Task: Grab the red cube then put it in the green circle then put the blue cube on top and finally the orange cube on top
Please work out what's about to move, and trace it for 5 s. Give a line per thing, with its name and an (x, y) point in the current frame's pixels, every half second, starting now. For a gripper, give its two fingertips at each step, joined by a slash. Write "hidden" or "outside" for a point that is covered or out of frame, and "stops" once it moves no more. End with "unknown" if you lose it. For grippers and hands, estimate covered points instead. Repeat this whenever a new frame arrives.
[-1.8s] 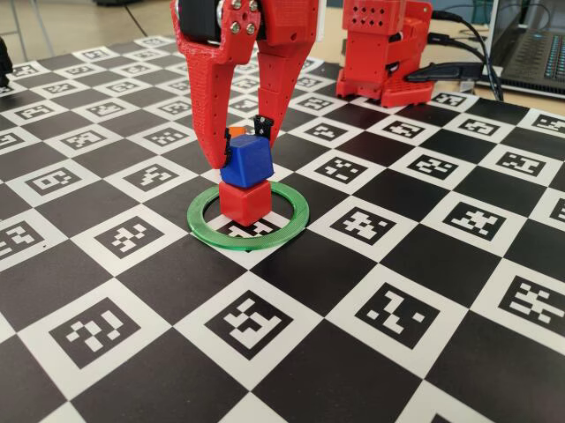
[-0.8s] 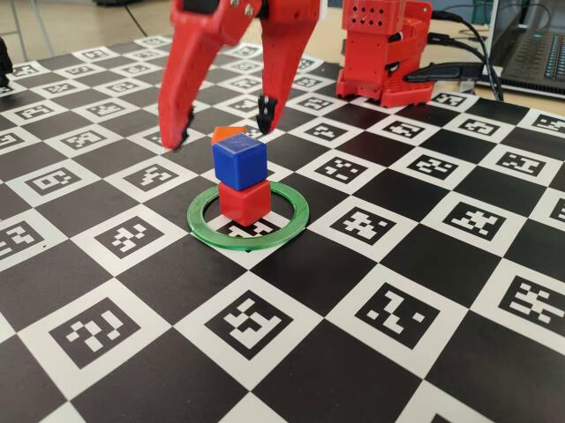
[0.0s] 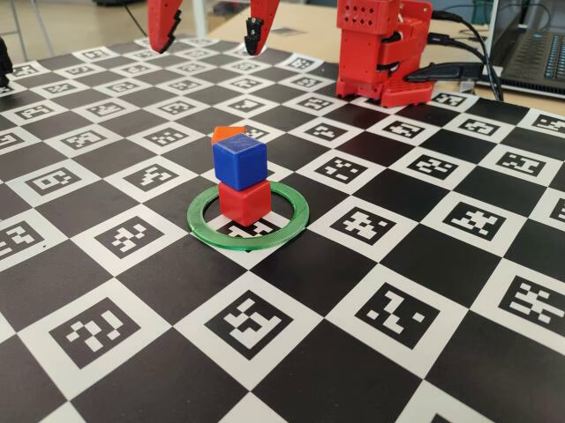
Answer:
red robot gripper: (161, 53)/(253, 56) (177, 101)/(258, 91) (184, 132)/(257, 118) (185, 152)/(254, 137) (188, 163)/(251, 144) (192, 166)/(246, 144) (196, 170)/(241, 144) (210, 170)/(236, 142) (230, 171)/(241, 145) (230, 168)/(239, 145) (226, 162)/(235, 143)

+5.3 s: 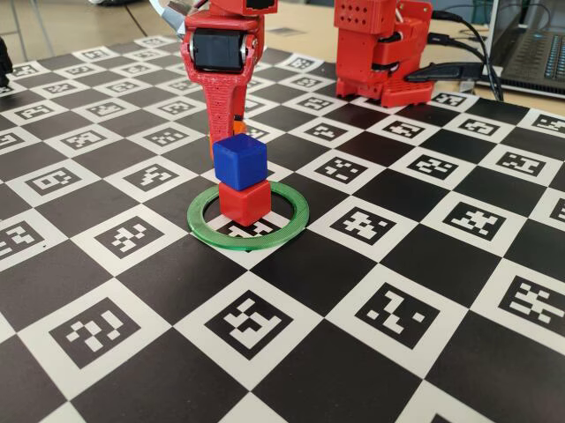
orange cube: (228, 141) (227, 108) (225, 64) (223, 20) (245, 59) (256, 87) (231, 94) (226, 108) (227, 111) (230, 113) (235, 116)
red robot gripper: (223, 160)/(233, 142) (218, 127)/(234, 110) (208, 83)/(235, 68) (198, 39)/(236, 26) (217, 82)/(263, 67) (231, 113)/(274, 93) (203, 118)/(250, 102) (199, 132)/(245, 116) (200, 135)/(246, 119) (203, 137)/(249, 121) (207, 140)/(254, 123)

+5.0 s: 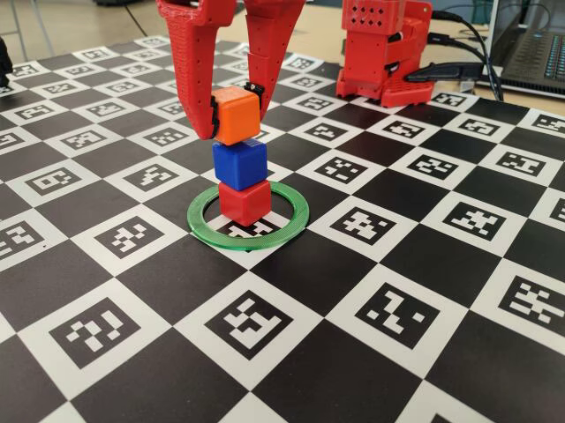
red robot gripper: (208, 139)/(254, 123) (192, 144)/(256, 125) (176, 149)/(258, 127) (159, 100)/(262, 92) (151, 19)/(248, 30) (182, 23)/(227, 26) (240, 49)/(244, 48) (268, 83)/(267, 83) (296, 117)/(291, 118) (308, 123)/(302, 123) (318, 120)/(310, 121)

